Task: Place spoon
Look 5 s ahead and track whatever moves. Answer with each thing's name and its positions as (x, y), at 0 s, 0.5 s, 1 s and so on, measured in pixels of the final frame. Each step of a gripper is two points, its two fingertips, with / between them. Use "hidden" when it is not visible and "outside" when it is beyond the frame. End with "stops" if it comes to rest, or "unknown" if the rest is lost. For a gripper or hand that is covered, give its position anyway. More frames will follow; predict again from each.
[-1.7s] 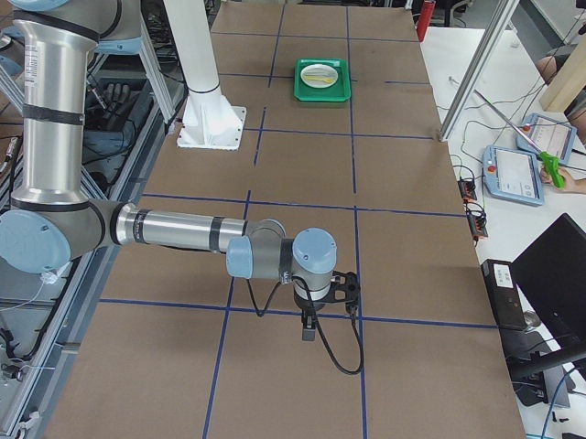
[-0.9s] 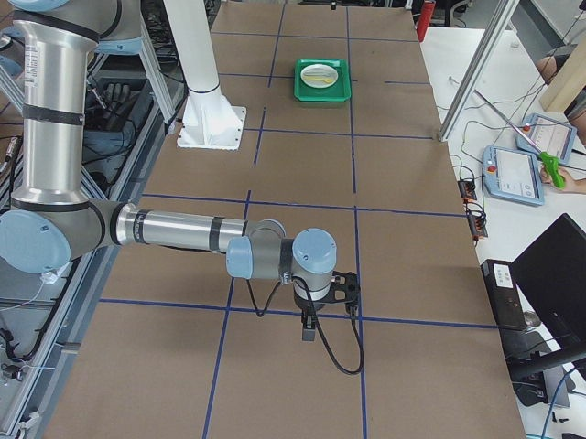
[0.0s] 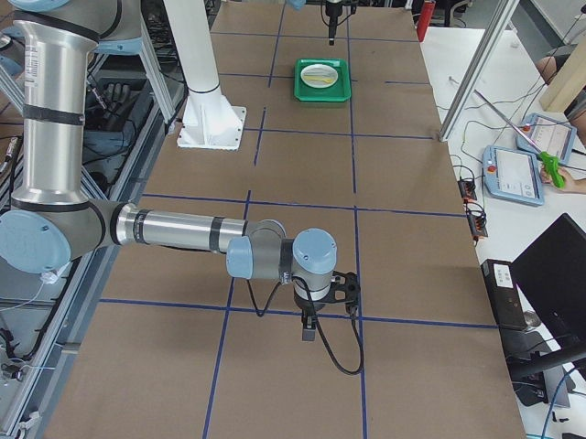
yellow plastic spoon: (320, 80) (320, 80) (320, 80) (320, 80) (320, 80) (320, 80) (320, 77) (324, 68) (328, 62) (329, 66) (325, 81)
robot's left gripper: (331, 41)/(329, 51) (327, 64)/(325, 73) (322, 74)/(320, 82) (319, 78)/(317, 85) (317, 79)/(315, 87) (317, 82)/(315, 87) (317, 84)/(316, 85) (319, 75)/(318, 76) (326, 60)/(326, 62) (326, 71)/(327, 73) (324, 87)/(324, 88)

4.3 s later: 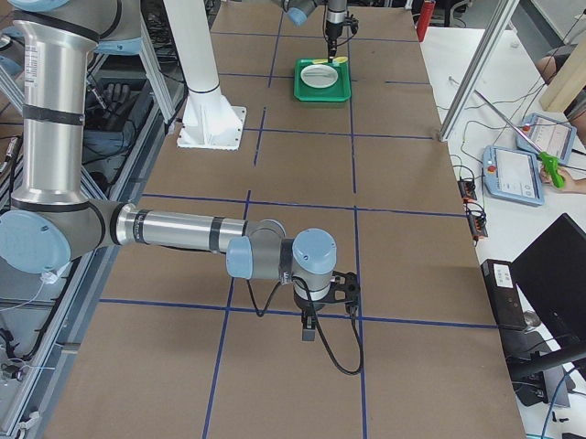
yellow plastic spoon: (331, 60) (327, 75) (322, 89) (321, 91) stops
robot's left gripper: (327, 65)/(327, 66) (325, 80)/(326, 81) (318, 93)/(319, 95) (316, 94)/(316, 98) (326, 82)/(327, 87) (341, 49)/(343, 56) (352, 16)/(349, 25) outside/(335, 7) outside outside outside/(318, 0)

